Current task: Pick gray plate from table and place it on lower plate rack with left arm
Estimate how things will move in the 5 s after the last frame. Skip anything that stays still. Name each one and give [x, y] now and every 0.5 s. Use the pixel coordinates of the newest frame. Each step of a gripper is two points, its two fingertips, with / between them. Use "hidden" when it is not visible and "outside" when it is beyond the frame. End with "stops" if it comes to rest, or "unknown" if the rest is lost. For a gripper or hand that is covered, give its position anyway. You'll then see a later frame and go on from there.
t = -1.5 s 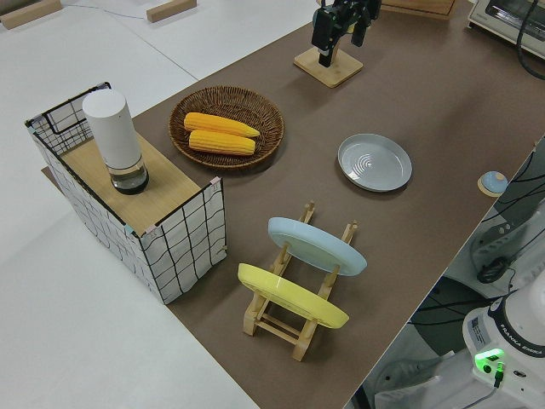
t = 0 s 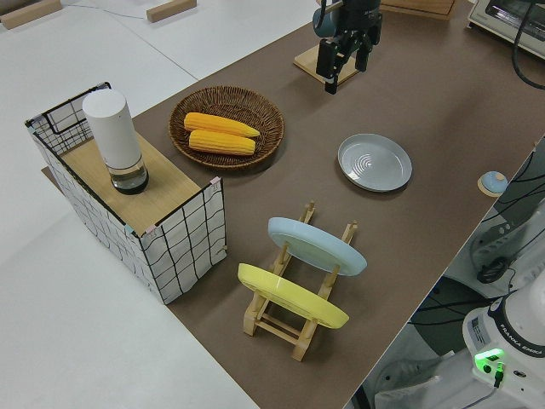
gray plate: [375, 163] [375, 163] [375, 163] [375, 163] [375, 163] [375, 163] [377, 156] [379, 149] [382, 140] [386, 119] [386, 107]
black robot gripper: [330, 92]/[360, 70] [341, 105]/[370, 82] [346, 128]/[373, 106] [348, 157]/[372, 137] [349, 178]/[369, 159] [348, 191]/[364, 173] [351, 179]/[363, 166] [355, 166]/[362, 157] [358, 151]/[362, 146] [362, 130]/[366, 124] [362, 115]/[367, 109]

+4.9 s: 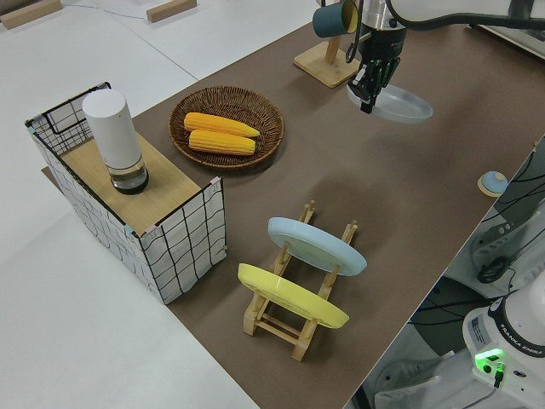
gray plate: [390, 101] [364, 144] [351, 165] [341, 180] [337, 192] [336, 201] [336, 209] stops
black robot gripper: [365, 112]/[370, 106] [343, 135]/[348, 130] [335, 149]/[339, 144] [330, 161]/[335, 155] [328, 171]/[333, 167] [327, 180]/[334, 179] [328, 181]/[337, 181] [333, 156]/[348, 154] [338, 131]/[358, 126] [338, 101]/[363, 91] [338, 72]/[368, 56]

